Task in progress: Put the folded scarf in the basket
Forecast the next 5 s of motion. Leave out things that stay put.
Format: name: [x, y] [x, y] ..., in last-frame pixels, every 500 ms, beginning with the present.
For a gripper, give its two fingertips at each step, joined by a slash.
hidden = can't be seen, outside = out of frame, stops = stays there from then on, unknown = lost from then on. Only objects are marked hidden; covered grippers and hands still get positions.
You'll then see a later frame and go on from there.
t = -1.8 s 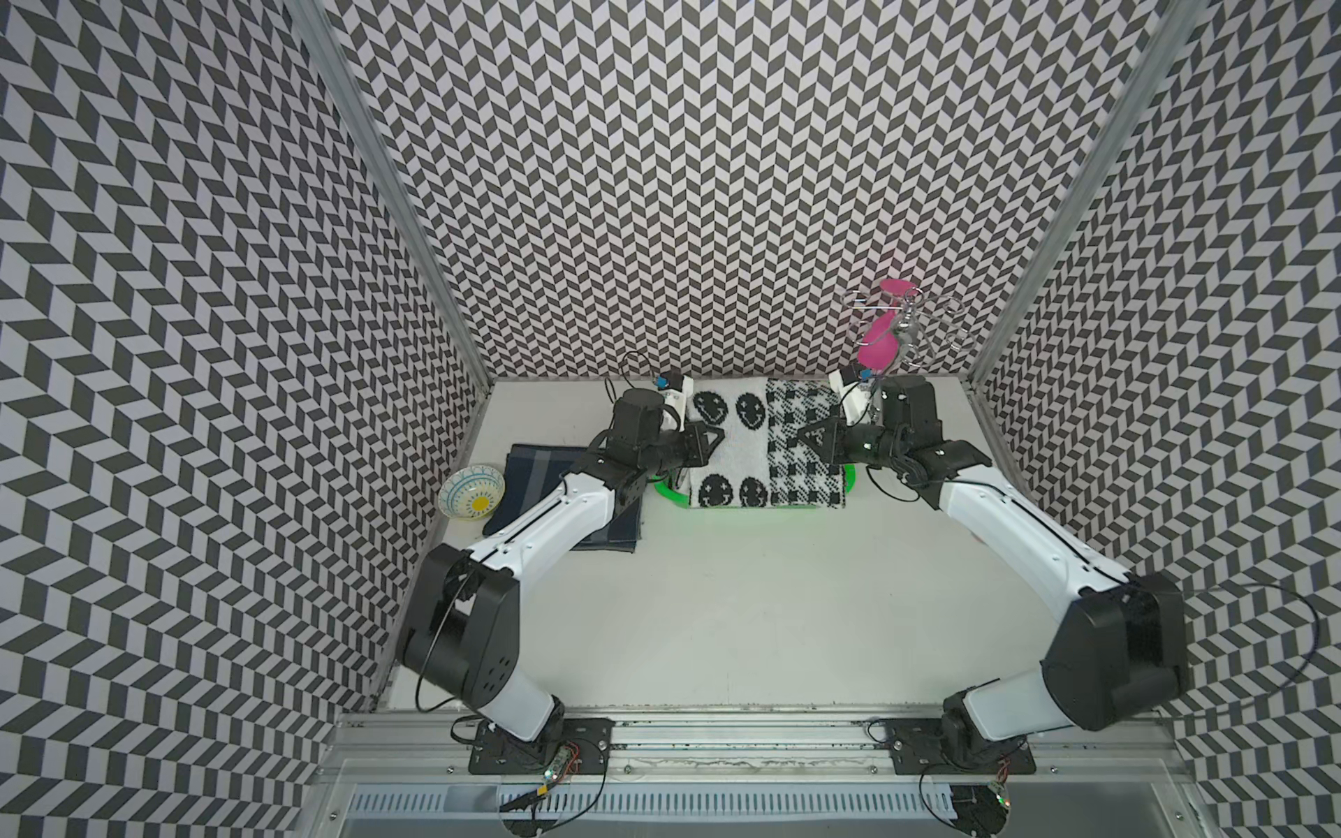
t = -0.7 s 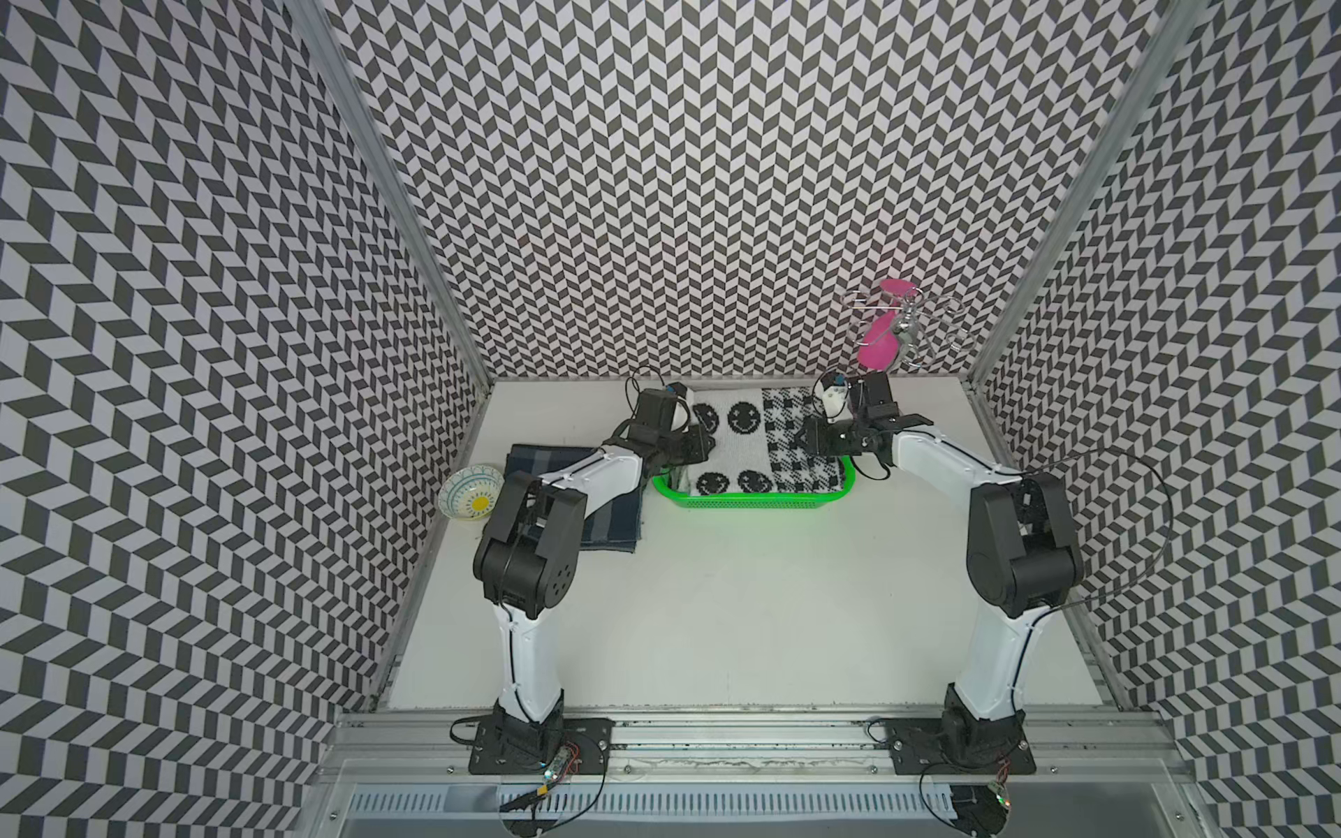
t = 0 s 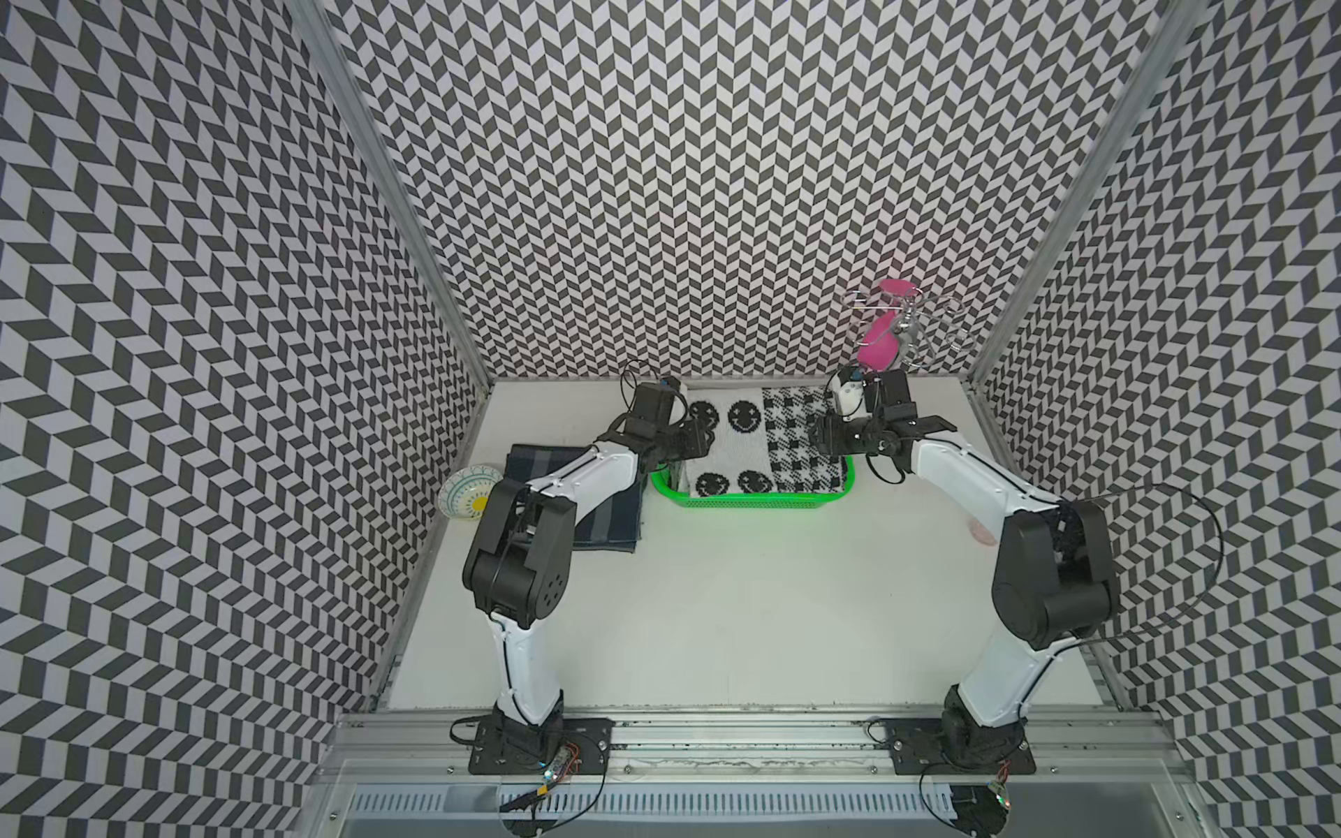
navy striped scarf: [568, 497] [568, 497] [568, 497] [568, 497] [568, 497] [568, 497] [577, 509] [604, 548] [630, 586] stops
robot's left gripper: [693, 438]/[712, 435] [677, 416]/[698, 413] [717, 439]/[735, 437] [694, 443]/[712, 440] [616, 459]/[638, 451] [615, 509]/[636, 500] [623, 519]/[637, 513] [654, 561]/[669, 556] [690, 605]/[706, 603] [678, 612]/[700, 609] [649, 585]/[670, 579]
robot's right gripper: [810, 433]/[839, 432] [823, 438]/[853, 436] [810, 475]/[826, 474] [809, 473]/[824, 472] [813, 456]/[831, 453] [817, 478]/[835, 475] [817, 489]/[835, 486] [791, 529]/[808, 524] [747, 570]/[769, 561] [711, 602]/[736, 591] [692, 592]/[705, 588]

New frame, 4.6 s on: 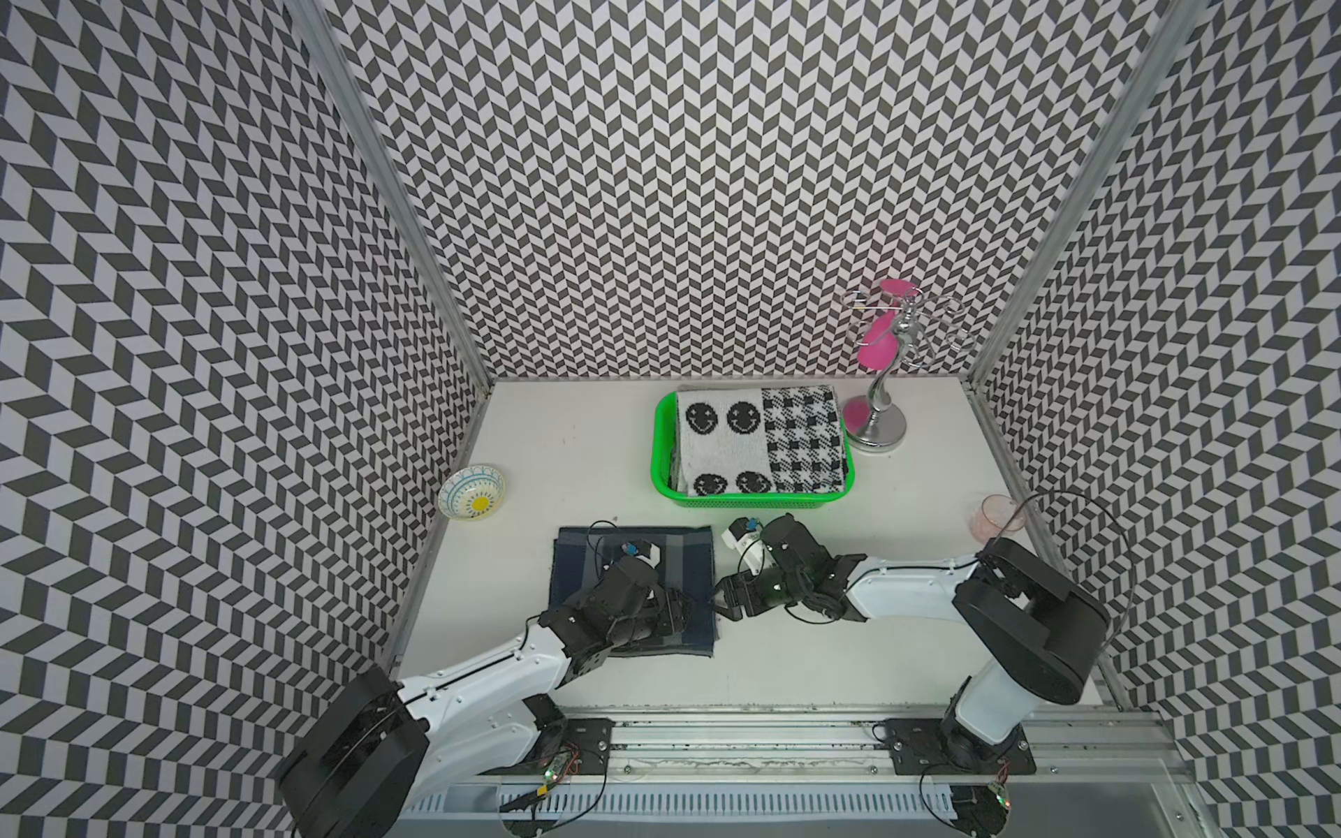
navy striped scarf: [633, 591] [633, 591] [633, 591] [633, 591] [682, 588] [731, 580] [731, 580] [731, 583] [731, 589] [743, 567] [766, 499]
robot's left gripper: [669, 607]/[691, 603] [649, 585]/[670, 579] [650, 588]/[671, 583] [645, 581]/[665, 575] [646, 580]/[666, 574] [645, 583]/[667, 577] [645, 568]/[672, 562] [669, 574]/[684, 571] [685, 581]/[688, 581] [701, 555]/[704, 555] [725, 493]/[729, 493]
robot's right gripper: [705, 602]/[731, 592] [697, 592]/[706, 589] [748, 585]/[763, 583] [700, 588]/[712, 584] [747, 589]/[749, 589] [802, 583]/[808, 583] [790, 577]/[818, 576] [774, 573]/[792, 572] [769, 586]/[772, 586] [780, 556]/[782, 555] [800, 490]/[804, 489]

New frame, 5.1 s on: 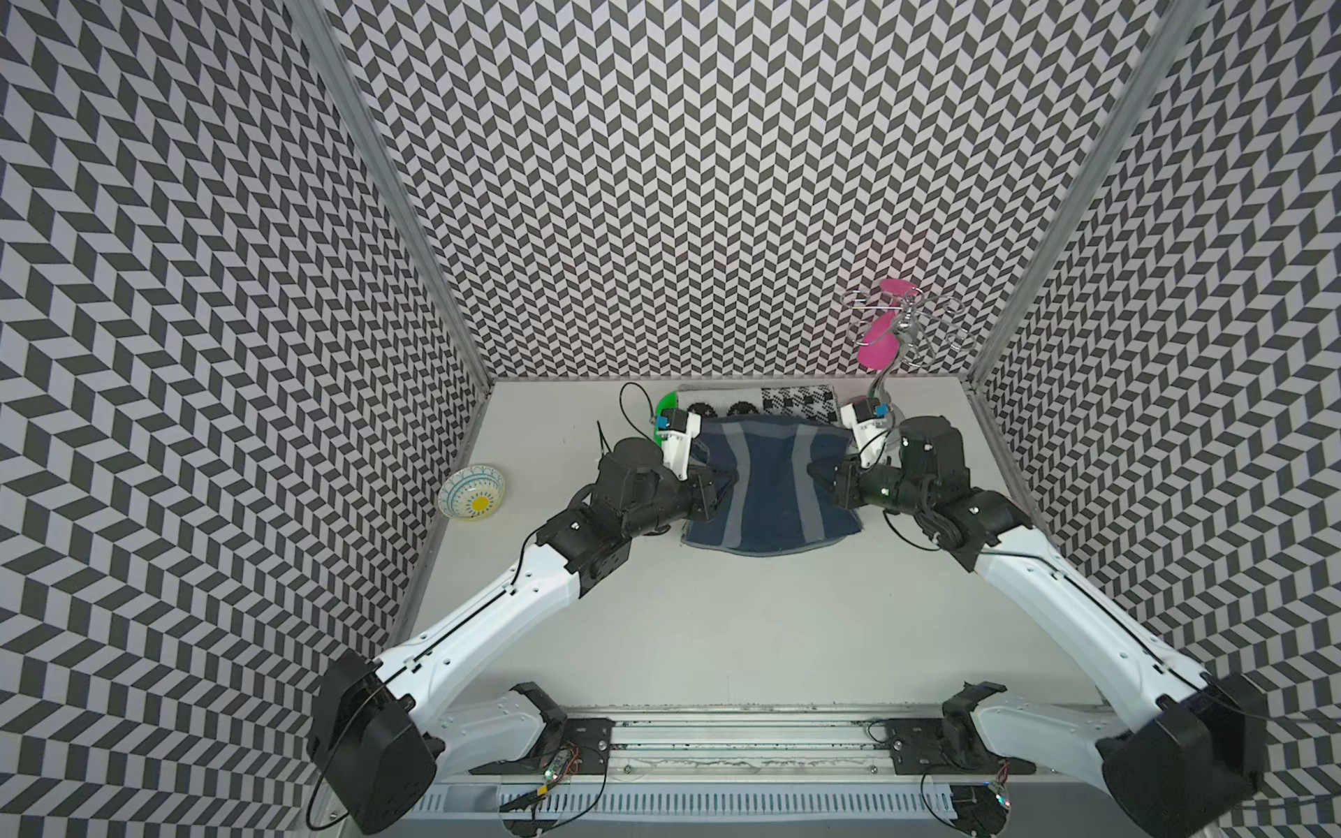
navy striped scarf: [771, 484] [767, 442] stops
robot's left gripper: [732, 475]/[735, 475] [721, 434]/[725, 434] [713, 438]/[717, 437] [706, 442]/[710, 442] [705, 442]/[709, 442] [692, 440]/[705, 438] [666, 431]/[684, 428] [582, 468]/[633, 463] [557, 485]/[611, 482] [534, 493]/[587, 486] [528, 491]/[579, 484]
robot's right gripper: [810, 467]/[814, 467] [809, 424]/[812, 424] [806, 440]/[810, 440] [808, 443]/[812, 443] [805, 447]/[822, 447] [817, 446]/[842, 447] [832, 442]/[858, 443] [861, 442]/[912, 442] [872, 505]/[925, 502] [891, 488]/[945, 492] [880, 484]/[932, 483]

